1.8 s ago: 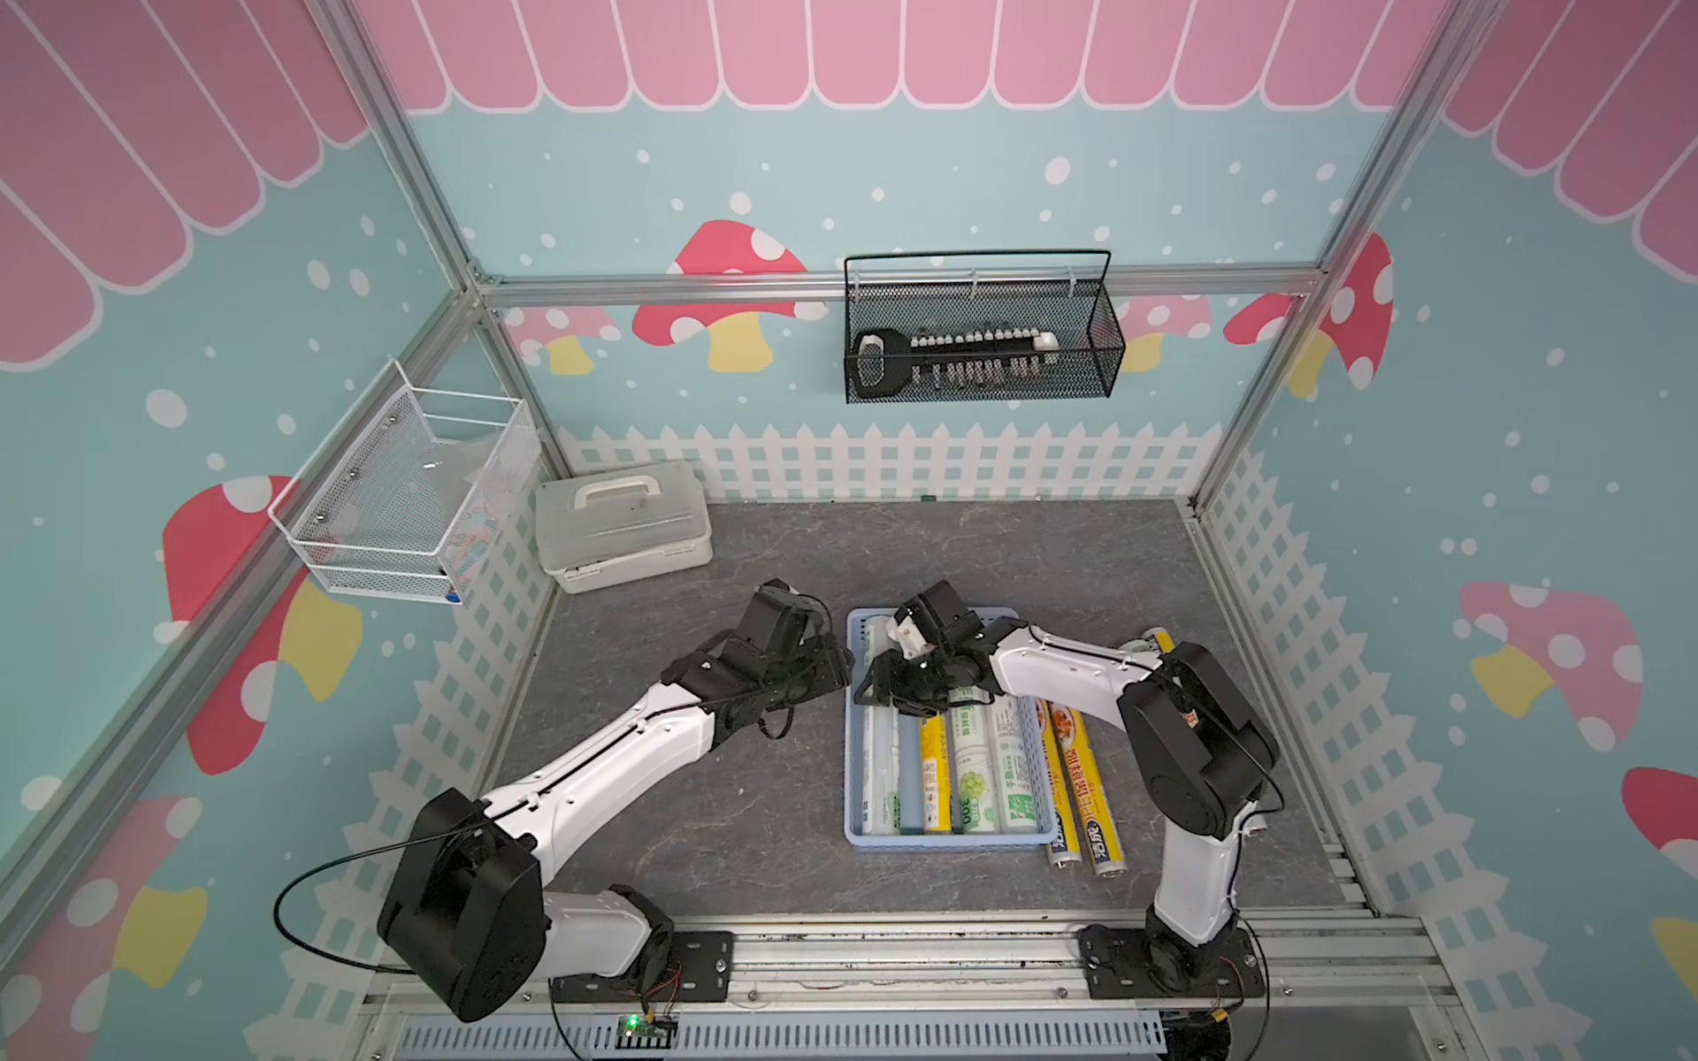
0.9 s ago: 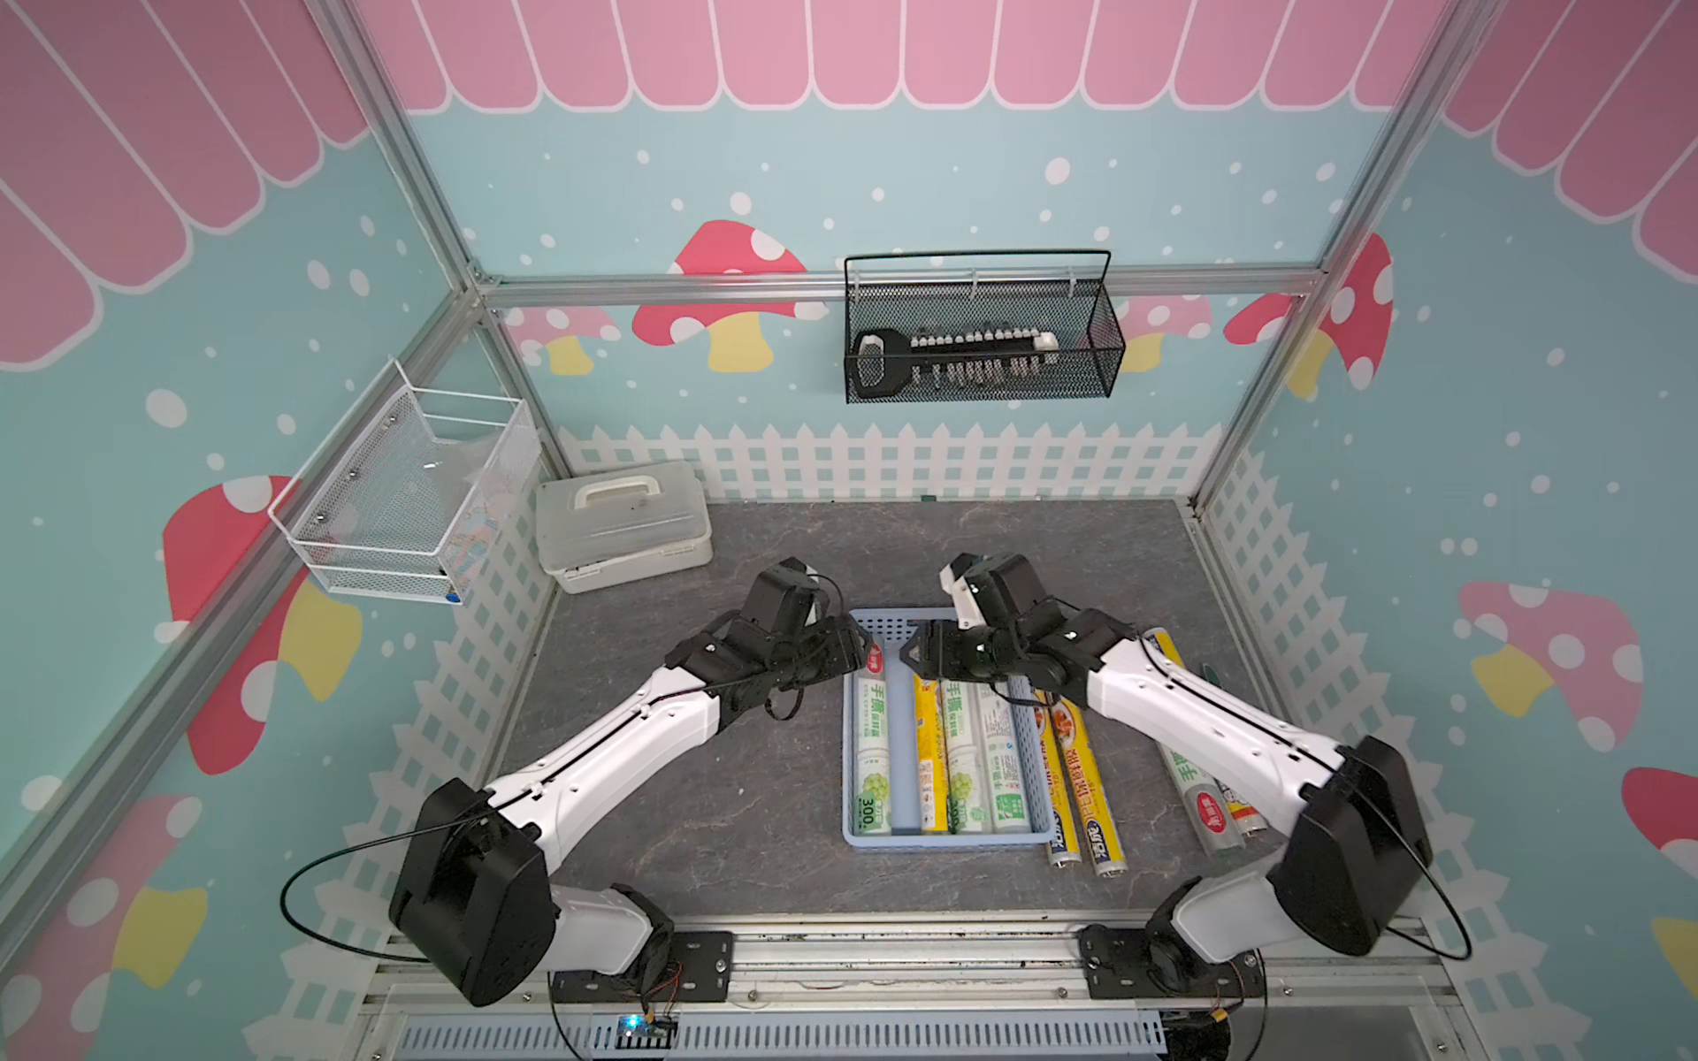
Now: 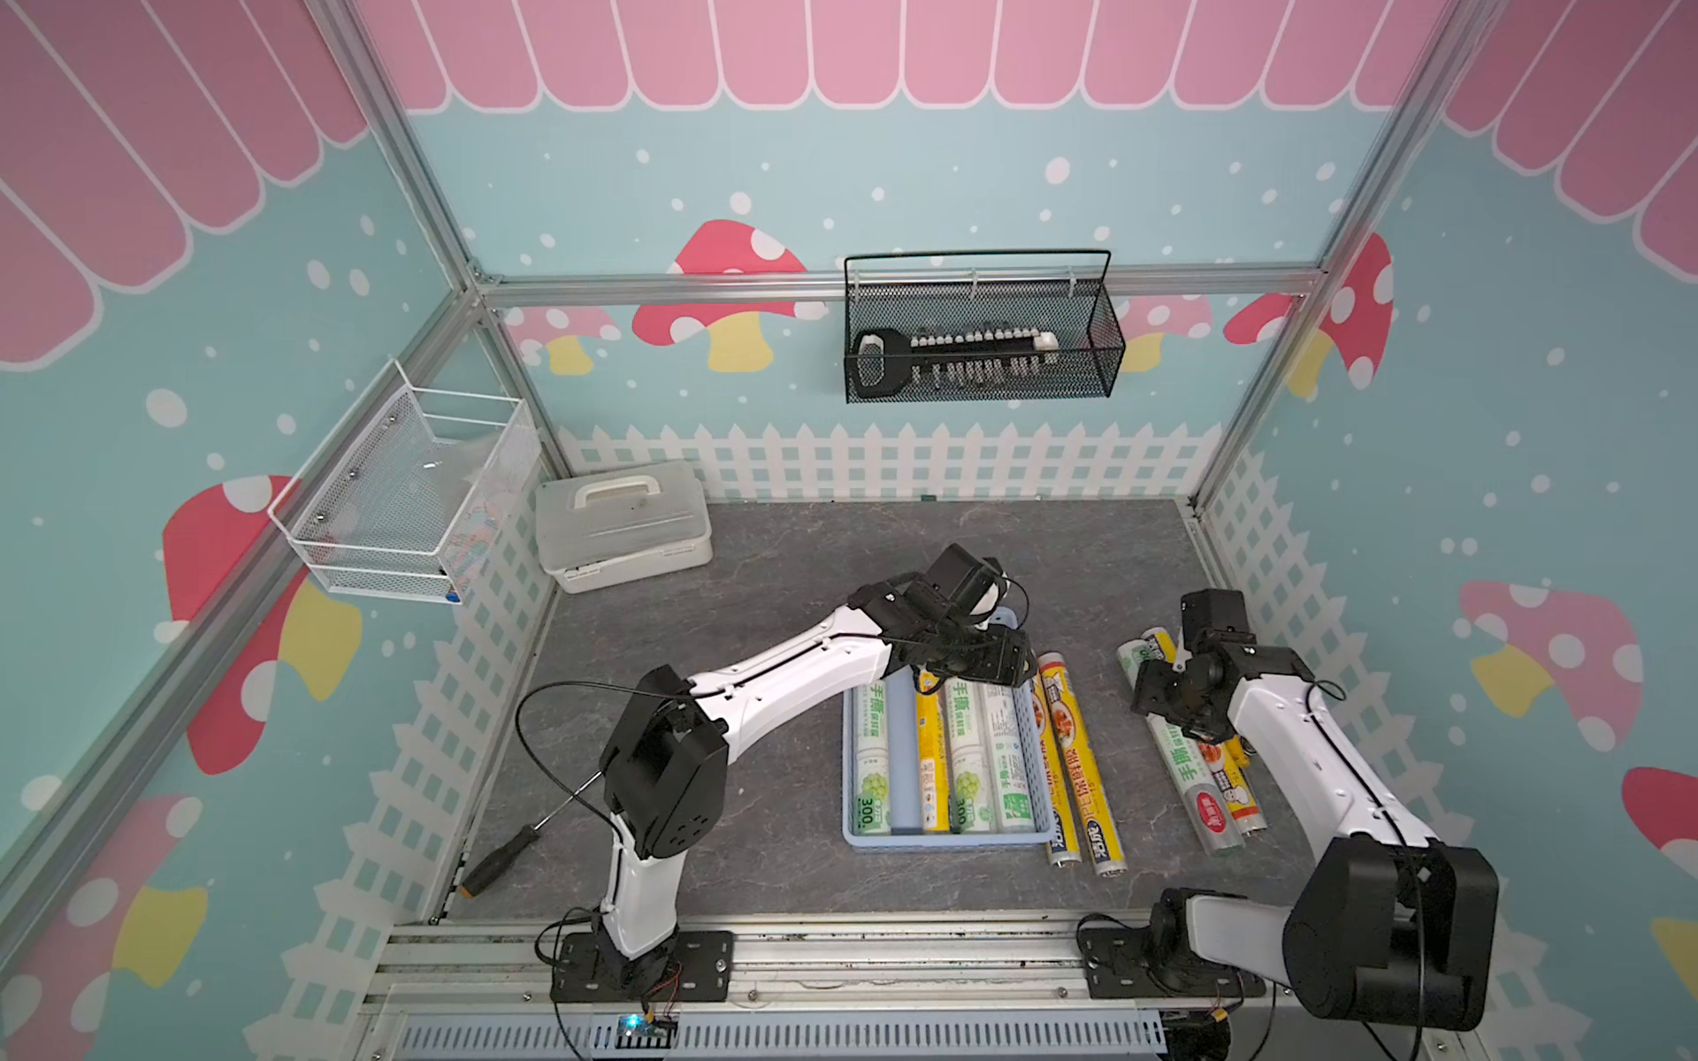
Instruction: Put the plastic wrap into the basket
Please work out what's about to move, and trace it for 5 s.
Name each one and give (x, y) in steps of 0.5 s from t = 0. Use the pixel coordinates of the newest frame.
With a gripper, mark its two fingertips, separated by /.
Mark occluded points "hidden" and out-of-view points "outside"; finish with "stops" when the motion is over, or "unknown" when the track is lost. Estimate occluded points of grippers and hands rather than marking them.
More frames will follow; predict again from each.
white and green plastic wrap roll: (1178, 743) (1178, 743) (1160, 745) (1143, 747) (1132, 745) (1127, 741) (1135, 735) (1125, 698) (1065, 680) (991, 674) (943, 694)
robot's left gripper: (984, 665)/(1033, 671) (1010, 681)/(1066, 696) (1013, 685)/(1069, 703) (1010, 684)/(1066, 701) (1009, 682)/(1065, 699) (1004, 678)/(1060, 695) (1000, 681)/(1056, 697) (974, 655)/(1032, 672) (911, 630)/(971, 638) (856, 630)/(917, 624) (841, 630)/(902, 620)
robot's right gripper: (1140, 699)/(1190, 715) (1133, 712)/(1185, 722) (1131, 712)/(1175, 719) (1106, 718)/(1147, 726) (1092, 712)/(1133, 718) (1095, 727)/(1134, 730) (1108, 723)/(1141, 724) (1108, 673)/(1142, 678) (1054, 642)/(1080, 652) (962, 653)/(986, 661) (893, 683)/(919, 689)

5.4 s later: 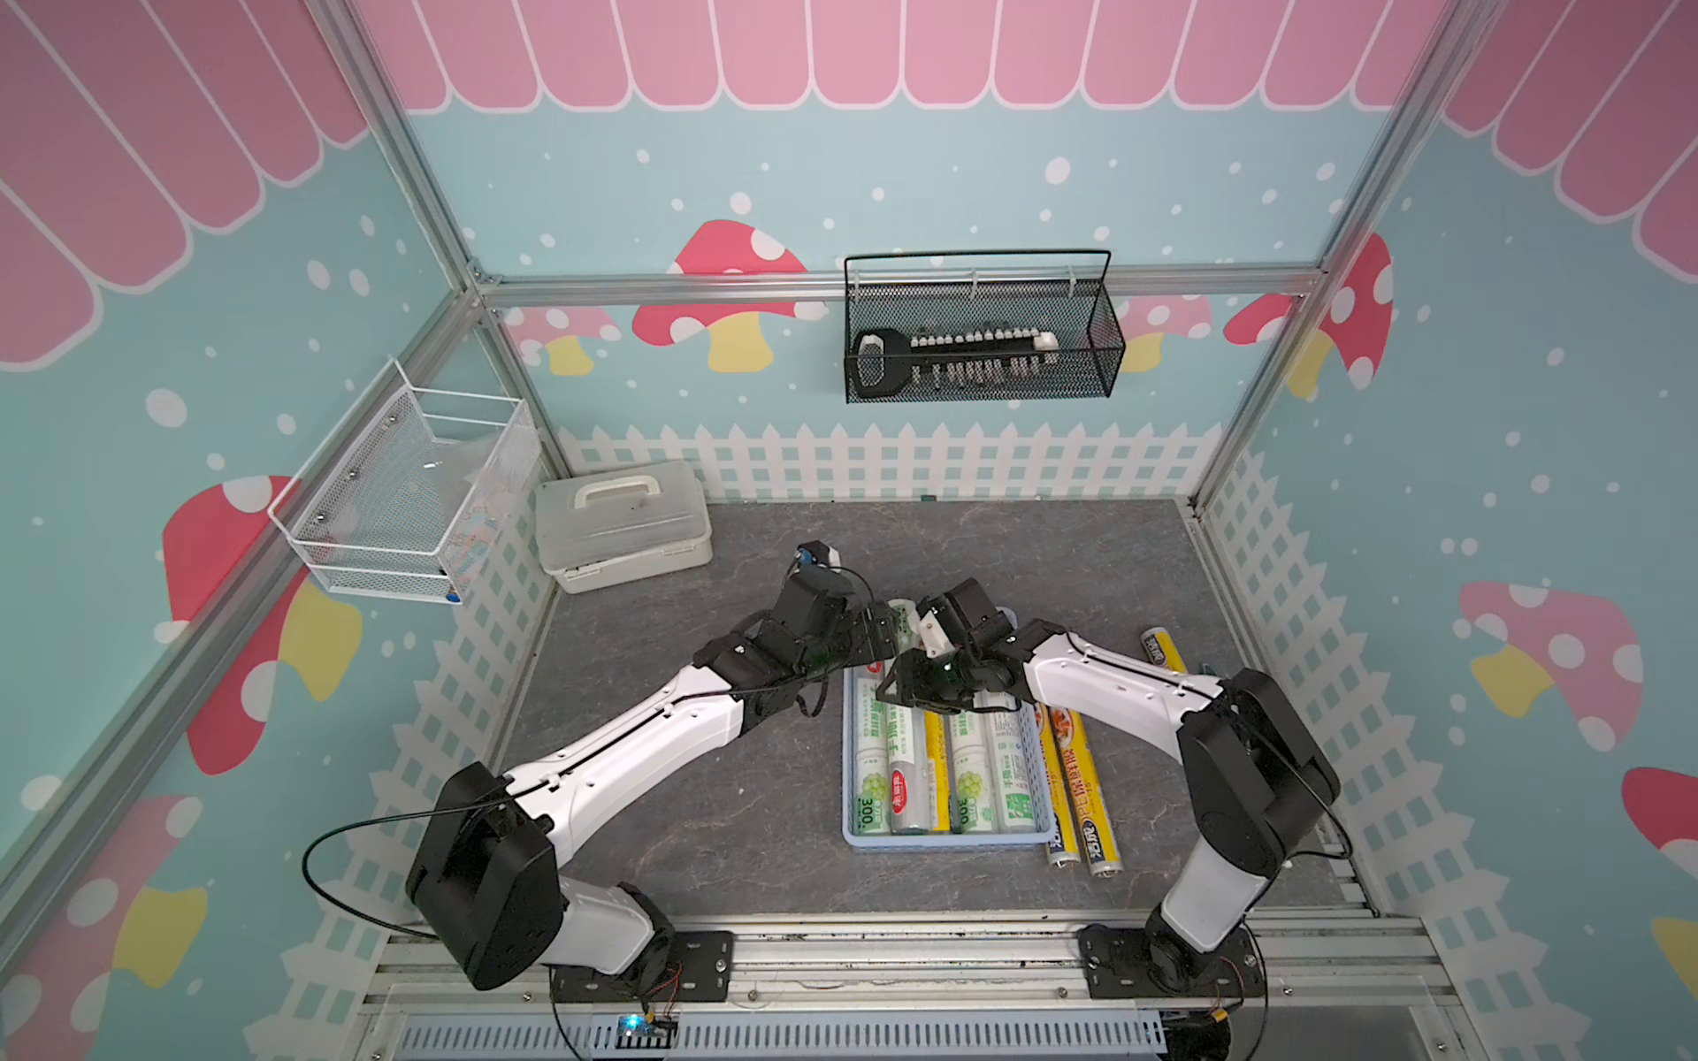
yellow and red plastic wrap roll: (1202, 729) (1202, 729) (1202, 729) (1202, 729) (1202, 729) (1202, 729) (1202, 729) (1191, 729) (1176, 732) (1164, 733) (1151, 732)
robot's left gripper: (835, 629)/(896, 618) (832, 635)/(893, 623) (826, 646)/(888, 636) (831, 640)/(892, 629) (928, 628)/(991, 631) (1014, 654)/(1077, 678) (1013, 670)/(1075, 696) (1010, 674)/(1072, 700) (1008, 675)/(1070, 701) stops
robot's right gripper: (880, 694)/(906, 700) (884, 706)/(913, 711) (881, 705)/(913, 711) (906, 666)/(938, 669) (1096, 667)/(1139, 678) (1149, 697)/(1197, 712) (1162, 688)/(1214, 702) (1151, 696)/(1198, 706) (1138, 708)/(1180, 719) (1131, 709)/(1170, 718) (1131, 713)/(1158, 718)

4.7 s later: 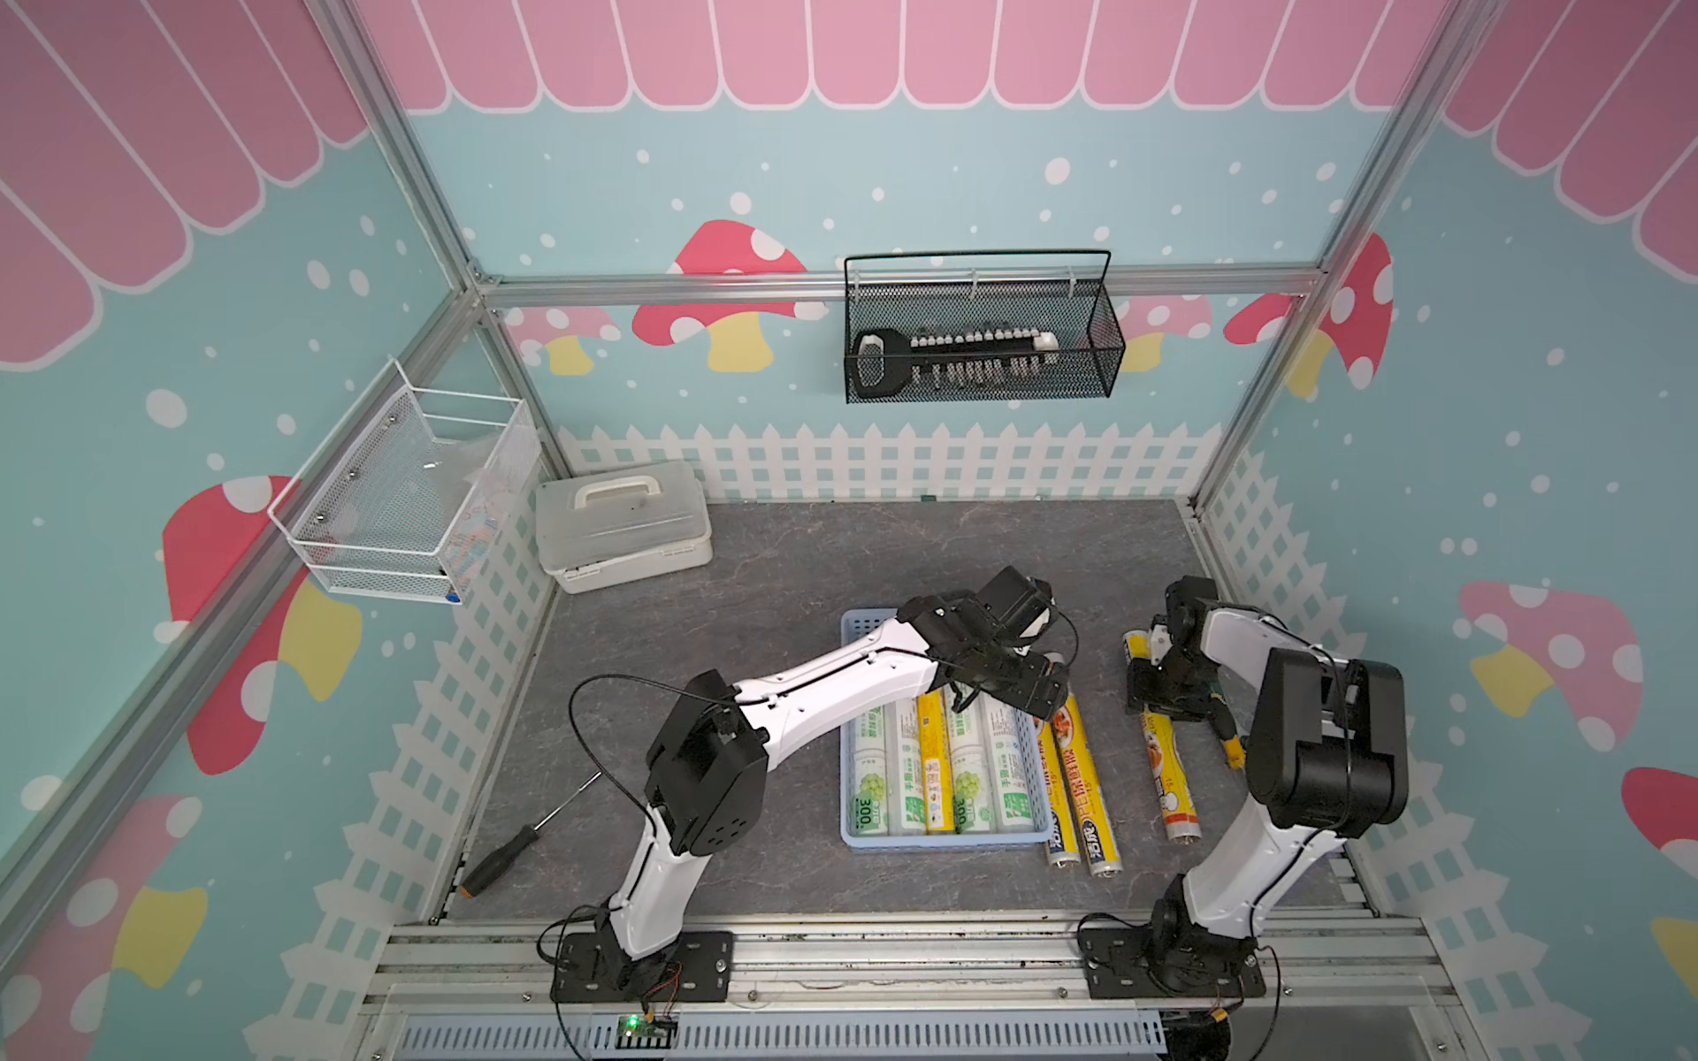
yellow and red plastic wrap roll: (1159, 732) (1146, 729) (1138, 679) (1027, 676) (936, 704) (894, 715) (885, 725) stops
robot's left gripper: (1001, 673)/(1063, 700) (991, 666)/(1054, 692) (929, 627)/(996, 645) (838, 626)/(906, 622) (797, 659)/(861, 644) (797, 654)/(861, 639) (798, 654)/(862, 639) (804, 655)/(868, 642) (861, 631)/(924, 625) (950, 665)/(1014, 681) (953, 660)/(1017, 677)
robot's right gripper: (1129, 712)/(1165, 718) (1126, 712)/(1153, 715) (1117, 653)/(1144, 659) (1009, 644)/(1027, 652) (911, 676)/(930, 683) (869, 689)/(889, 694) (873, 693)/(897, 699) (878, 695)/(905, 700) (1004, 663)/(1037, 669) (1054, 721)/(1089, 726) (1056, 745)/(1092, 745)

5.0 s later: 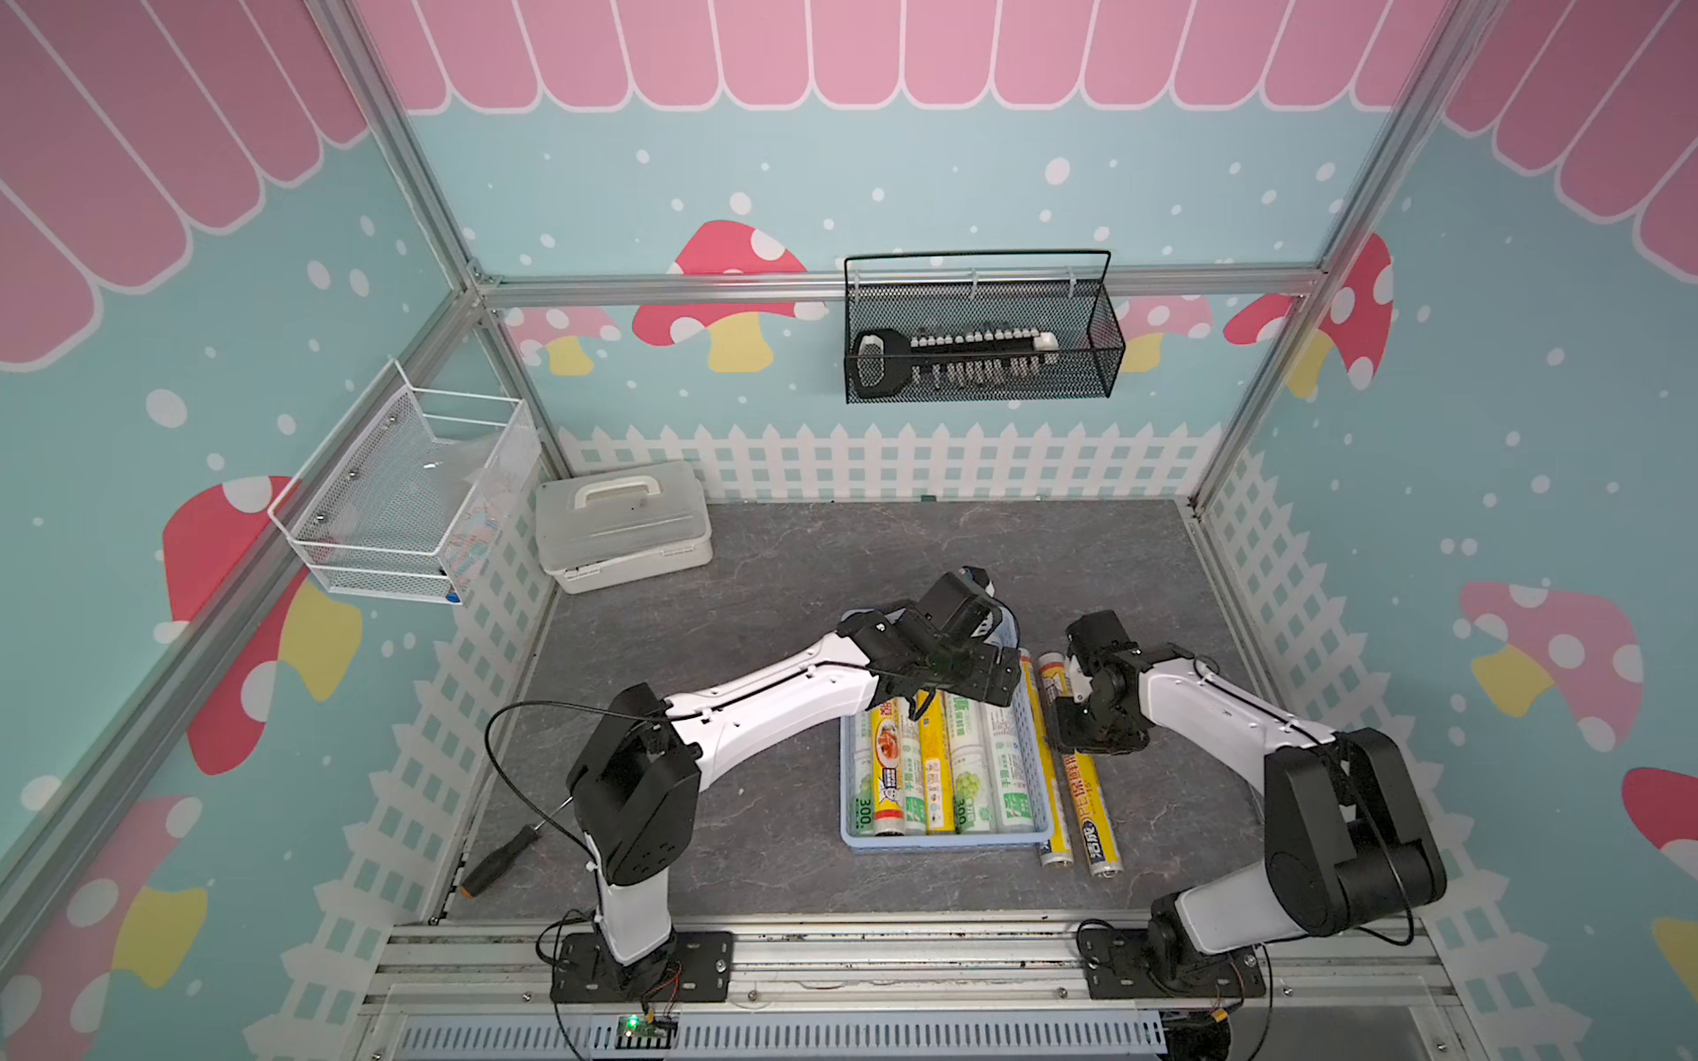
long yellow plastic wrap roll: (1077, 761) (1077, 761) (1090, 741) (1110, 712) (1058, 685) (992, 697) (952, 710) (937, 718) stops
robot's left gripper: (953, 660)/(1017, 677) (952, 662)/(1016, 679) (951, 661)/(1015, 679) (942, 653)/(1007, 670) (896, 632)/(965, 641) (854, 641)/(920, 638) (851, 643)/(916, 639) (850, 646)/(915, 642) (850, 646)/(915, 642) (859, 645)/(924, 641) (917, 646)/(982, 652)
robot's right gripper: (1056, 745)/(1092, 745) (1053, 747)/(1087, 746) (1067, 745)/(1093, 745) (1096, 700)/(1125, 699) (1039, 657)/(1062, 663) (975, 662)/(994, 670) (930, 686)/(950, 692) (913, 694)/(933, 700) (910, 698)/(935, 705) (932, 676)/(958, 682) (1052, 684)/(1085, 693)

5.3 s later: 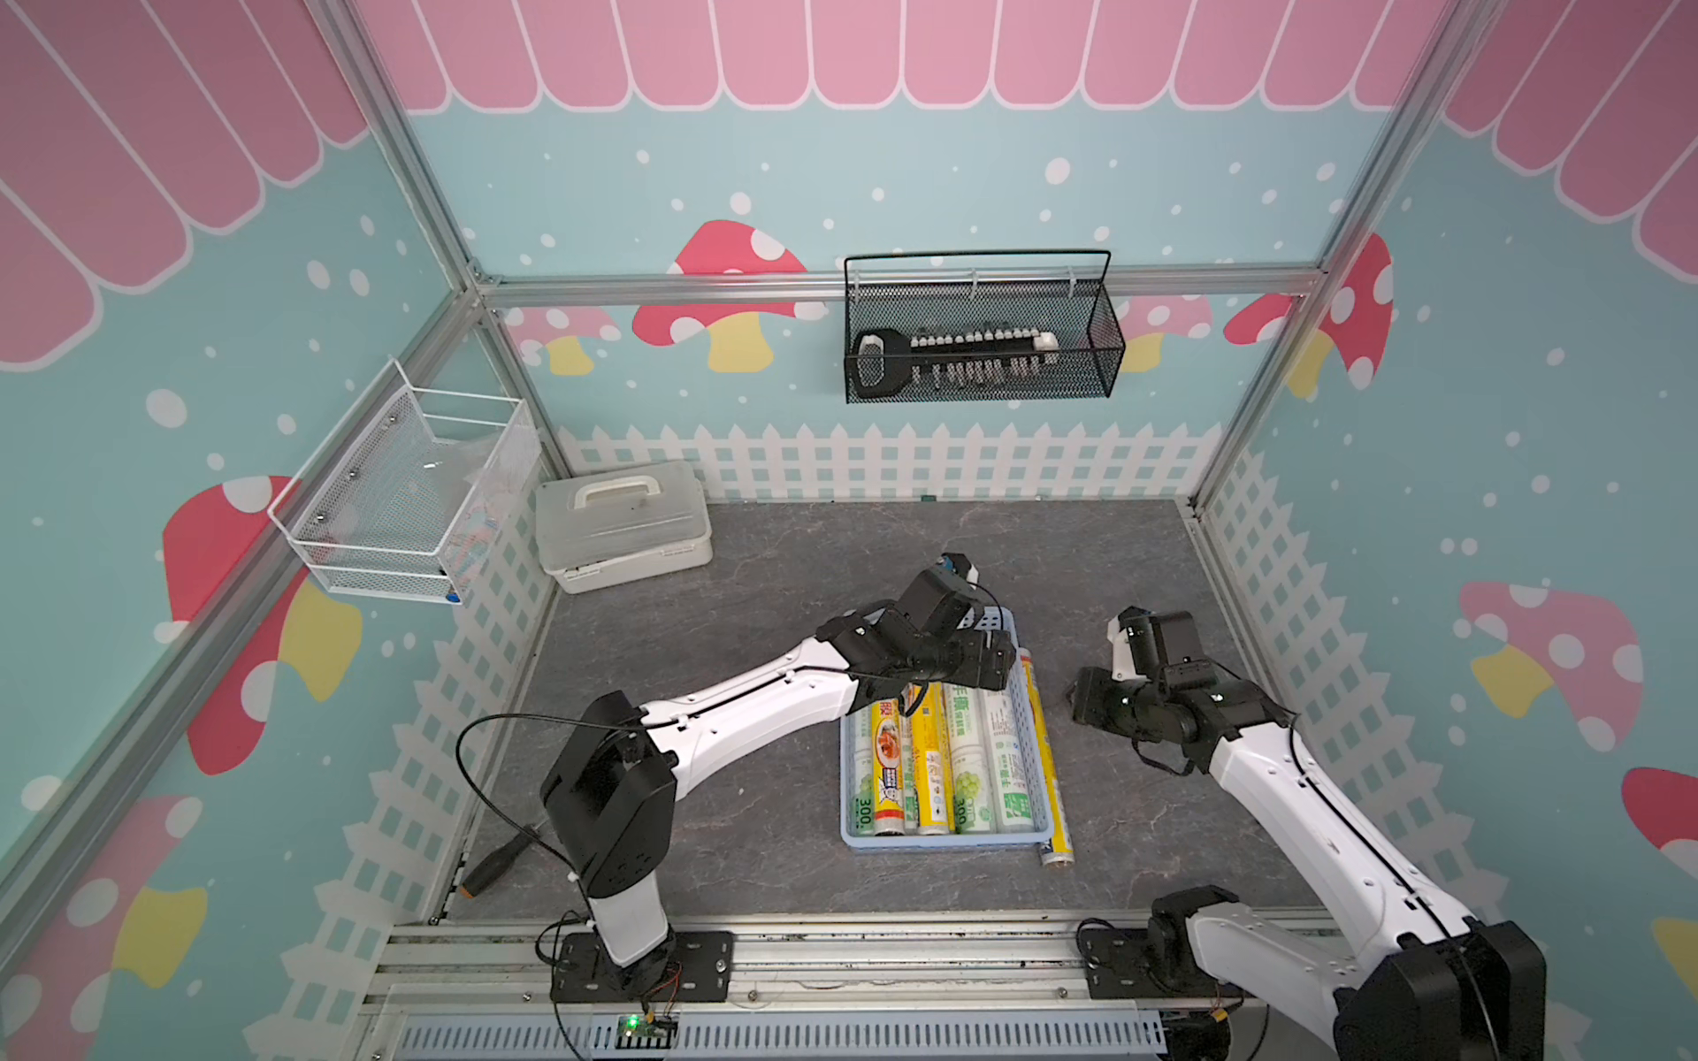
long yellow plastic wrap roll: (1043, 756) (1043, 756) (1043, 756) (1043, 756) (1054, 758) (1065, 760) (1082, 754) (1094, 721) (1060, 687) (989, 693) (969, 713)
robot's left gripper: (948, 646)/(1013, 656) (967, 660)/(1030, 675) (964, 663)/(1028, 678) (964, 663)/(1028, 678) (963, 663)/(1026, 679) (958, 660)/(1022, 675) (955, 657)/(1020, 672) (950, 653)/(1015, 668) (921, 644)/(988, 658) (879, 645)/(946, 651) (861, 650)/(926, 648)
robot's right gripper: (1065, 696)/(1098, 706) (1037, 708)/(1076, 718) (1033, 713)/(1065, 721) (1039, 716)/(1070, 724) (1030, 736)/(1062, 743) (1043, 753)/(1079, 756) (1057, 761)/(1084, 762) (1085, 718)/(1114, 720) (1041, 676)/(1066, 681) (964, 684)/(986, 689) (947, 710)/(969, 714)

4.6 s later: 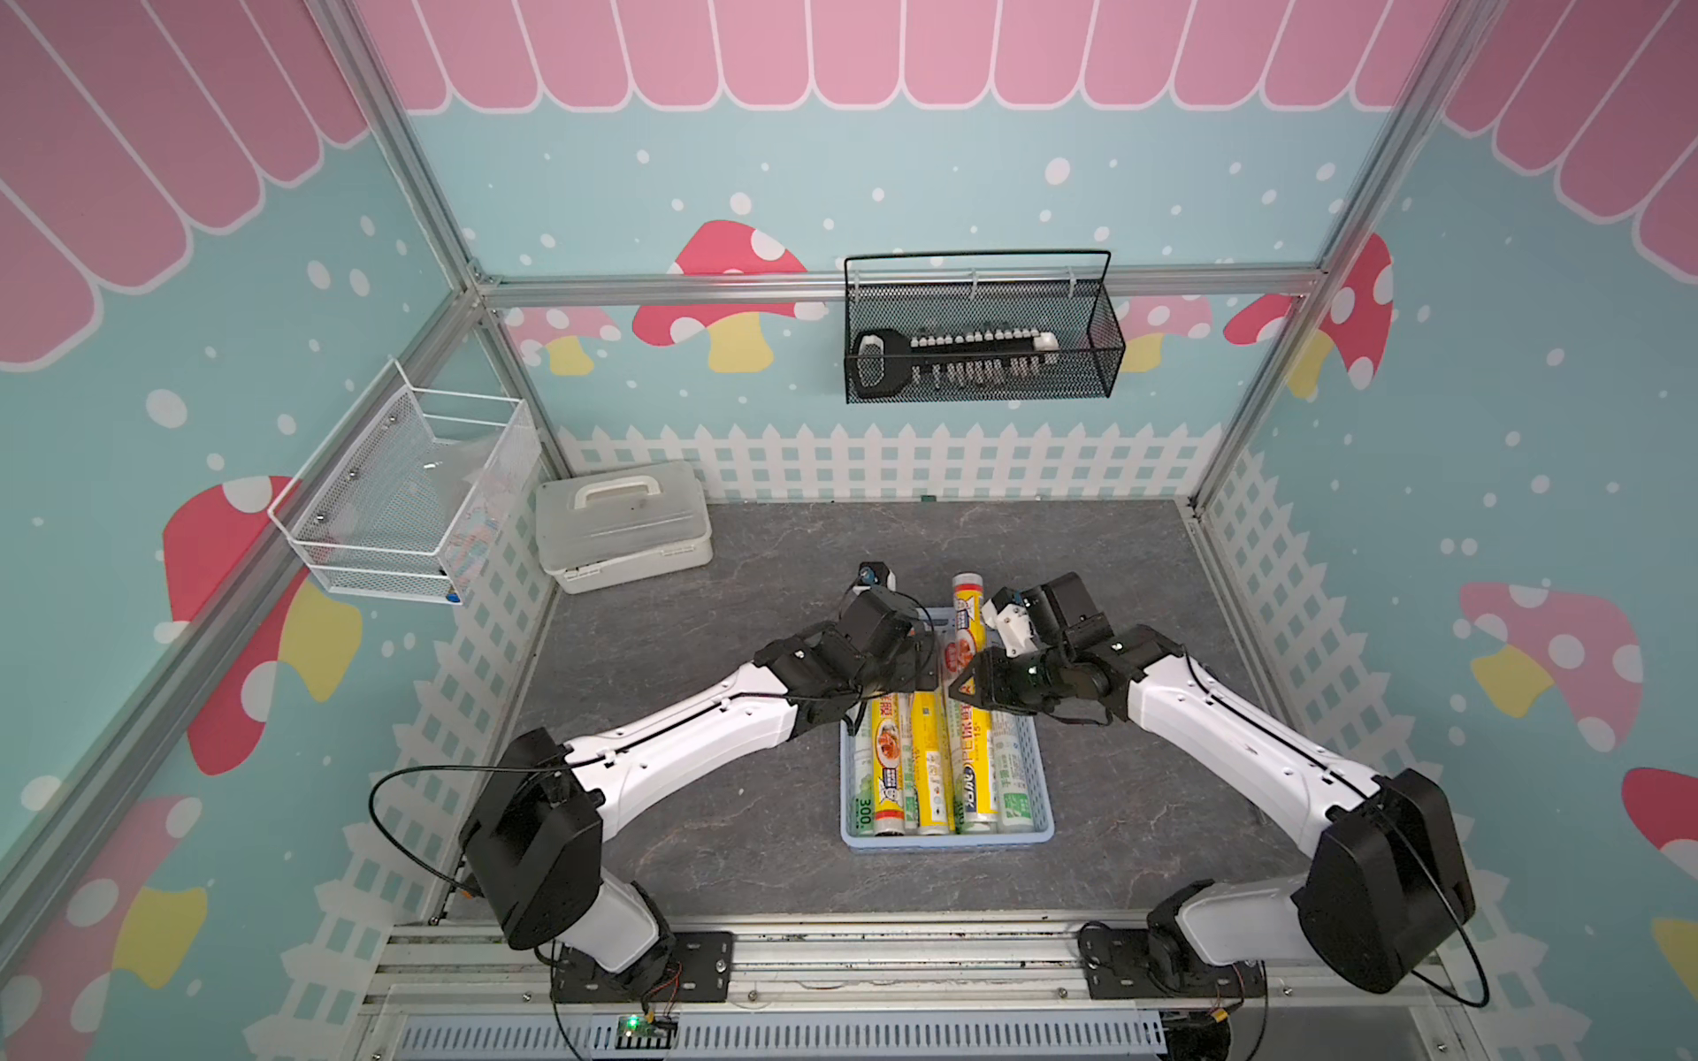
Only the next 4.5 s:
robot's left gripper: (867, 648)/(934, 650) (862, 650)/(927, 647) (865, 651)/(930, 648) (866, 651)/(931, 648) (851, 634)/(917, 630) (738, 613)/(809, 602) (600, 624)/(668, 595) (634, 636)/(699, 623) stops
robot's right gripper: (953, 691)/(975, 695) (945, 712)/(968, 716) (941, 719)/(967, 723) (946, 712)/(976, 717) (1004, 658)/(1061, 658) (1118, 655)/(1199, 654) (1102, 660)/(1172, 656) (1071, 655)/(1136, 643) stops

